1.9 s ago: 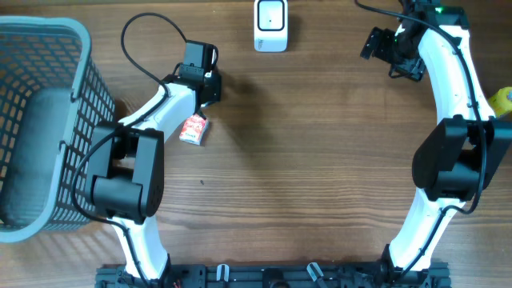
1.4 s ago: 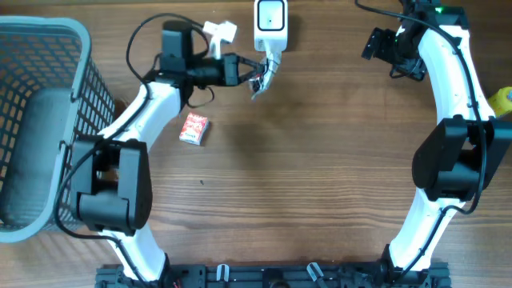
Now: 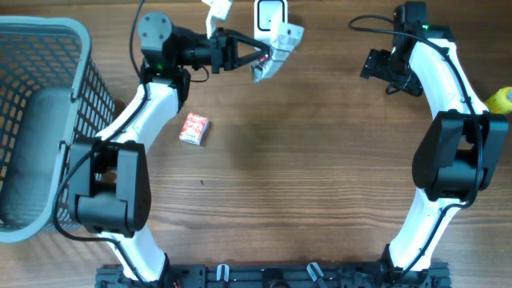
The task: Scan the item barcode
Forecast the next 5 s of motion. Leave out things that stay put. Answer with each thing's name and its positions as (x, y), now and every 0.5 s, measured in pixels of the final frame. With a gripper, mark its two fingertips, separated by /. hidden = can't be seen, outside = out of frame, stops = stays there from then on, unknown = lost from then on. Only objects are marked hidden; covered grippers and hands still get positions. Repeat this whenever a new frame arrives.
black and red foil snack packet: (277, 52) (253, 48) (250, 65) (248, 82) (246, 93) (246, 93) (246, 93) (246, 93) (246, 93) (247, 90) (248, 84)
robot's left gripper: (267, 49)/(267, 49) (248, 39)/(248, 39) (242, 36)/(247, 37) (211, 88)/(242, 106) (225, 76)/(255, 93) (209, 51)/(229, 83) (217, 68)/(221, 105) (225, 78)/(227, 107) (232, 80)/(234, 105) (234, 82)/(235, 94) (235, 83)/(235, 83)
robot's right gripper: (369, 76)/(404, 88) (369, 76)/(405, 88) (369, 78)/(405, 90) (369, 78)/(405, 90) (369, 78)/(405, 90) (369, 80)/(405, 92) (369, 82)/(404, 96) (369, 81)/(404, 96) stops

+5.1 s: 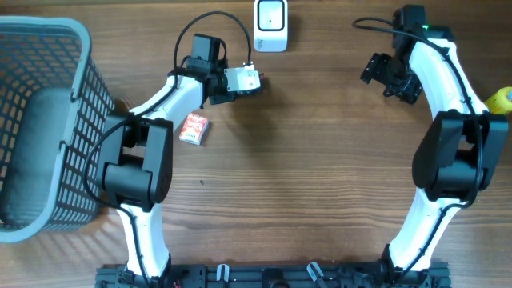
black and red foil snack packet: (249, 83) (257, 52) (253, 30) (258, 24) (260, 20) (256, 20) (250, 20) (256, 23) (286, 32) (310, 47) (344, 67)
robot's left gripper: (236, 82)/(237, 82) (257, 54)/(257, 54) (243, 38)/(243, 38) (250, 18)/(250, 18) (254, 28)/(254, 28) (247, 26)/(247, 26) (245, 23)/(245, 23) (245, 25)/(245, 25) (278, 34)/(278, 34) (304, 52)/(304, 52) (308, 62)/(308, 62)
robot's right gripper: (369, 82)/(400, 97) (369, 82)/(400, 97) (369, 80)/(400, 96) (369, 77)/(400, 93) (369, 76)/(400, 92) (369, 76)/(399, 92) (369, 76)/(400, 92) (367, 77)/(395, 91) (381, 81)/(408, 97) (441, 45)/(464, 69) (504, 33)/outside

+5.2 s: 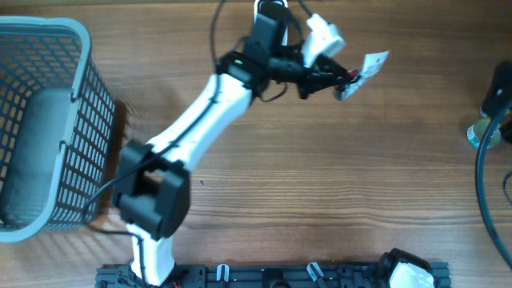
black and red foil snack packet: (362, 75) (357, 109) (348, 124) (348, 124) (348, 124) (369, 125) (404, 128) (440, 130) (454, 131) stops
robot's left gripper: (350, 77)/(350, 77) (359, 88)/(359, 88) (275, 40)/(308, 59) (186, 20)/(238, 40) (159, 45)/(211, 59) (159, 45)/(211, 59) (160, 45)/(212, 59) (163, 42)/(215, 57) (163, 39)/(215, 55) (114, 73)/(171, 66) (190, 117)/(226, 126)
robot's right gripper: (505, 61)/outside (483, 74)/outside (415, 68)/(456, 83) (338, 81)/(371, 72) (325, 125)/(352, 111) (339, 120)/(345, 117) (378, 110)/(380, 109) (454, 117)/(457, 118) (446, 75)/(488, 92) (331, 63)/(370, 56) (360, 65)/(401, 64)

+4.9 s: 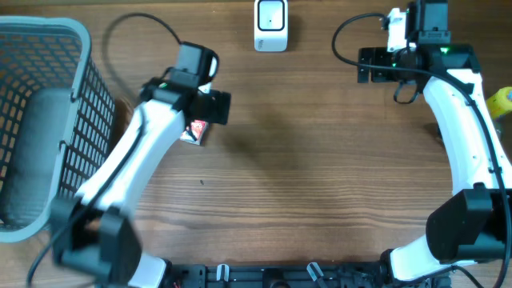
small red and white pack: (194, 129) (194, 129) (194, 129) (247, 137) (266, 136) (270, 135) (270, 133) (270, 132) stops
robot's left gripper: (182, 100)/(221, 109) (169, 139)/(204, 143) (190, 129)/(206, 132) (242, 136)/(255, 140) (254, 141)/(275, 129) (254, 127)/(283, 105) (182, 78)/(232, 84) (114, 96)/(168, 91) (116, 102)/(169, 97) (122, 103)/(174, 98) (123, 104)/(174, 98)
robot's right gripper: (359, 66)/(400, 64) (360, 65)/(402, 64) (361, 65)/(402, 64) (368, 65)/(411, 65) (370, 66)/(412, 68) (369, 67)/(411, 70) (329, 90)/(360, 111) (256, 119)/(274, 156) (258, 115)/(276, 146) (263, 119)/(275, 152) (264, 118)/(274, 151)

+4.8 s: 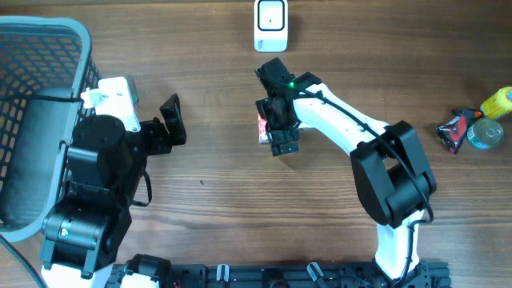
small red and white pack: (269, 129) (269, 129) (269, 129) (269, 129) (270, 133) (263, 130) (259, 120) (257, 111) (254, 102) (254, 80) (254, 70)
robot's left gripper: (123, 103)/(174, 98) (123, 105)/(175, 99) (129, 104)/(179, 98) (133, 103)/(182, 98) (134, 105)/(182, 99) (134, 107)/(182, 100) (134, 108)/(182, 100) (135, 112)/(182, 103) (135, 113)/(182, 104) (135, 120)/(182, 110) (142, 118)/(187, 109)
robot's right gripper: (265, 119)/(275, 152) (260, 110)/(271, 144) (266, 112)/(272, 146) (261, 115)/(266, 146) (260, 126)/(271, 146) (249, 127)/(263, 149) (247, 106)/(257, 132) (247, 101)/(255, 129) (246, 93)/(254, 116) (260, 66)/(280, 72) (265, 80)/(301, 89)

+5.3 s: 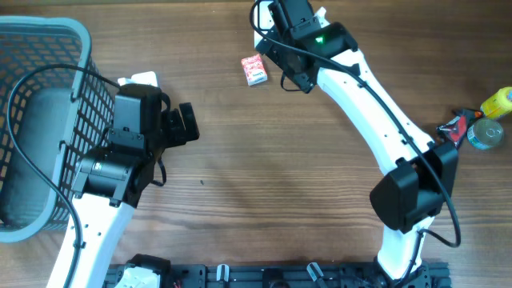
small red and white pack: (254, 70) (254, 70) hidden (254, 70) hidden (254, 70) (257, 73) (268, 84) (295, 113) (293, 120) (290, 126)
robot's right gripper: (270, 47)/(298, 75) (244, 54)/(256, 88) (224, 59)/(251, 82) (231, 51)/(266, 46) (226, 61)/(259, 55) (234, 65)/(265, 62) (245, 62)/(261, 61) (260, 76)/(270, 74) (280, 118)/(309, 98) (269, 110)/(306, 117) (277, 93)/(295, 127)

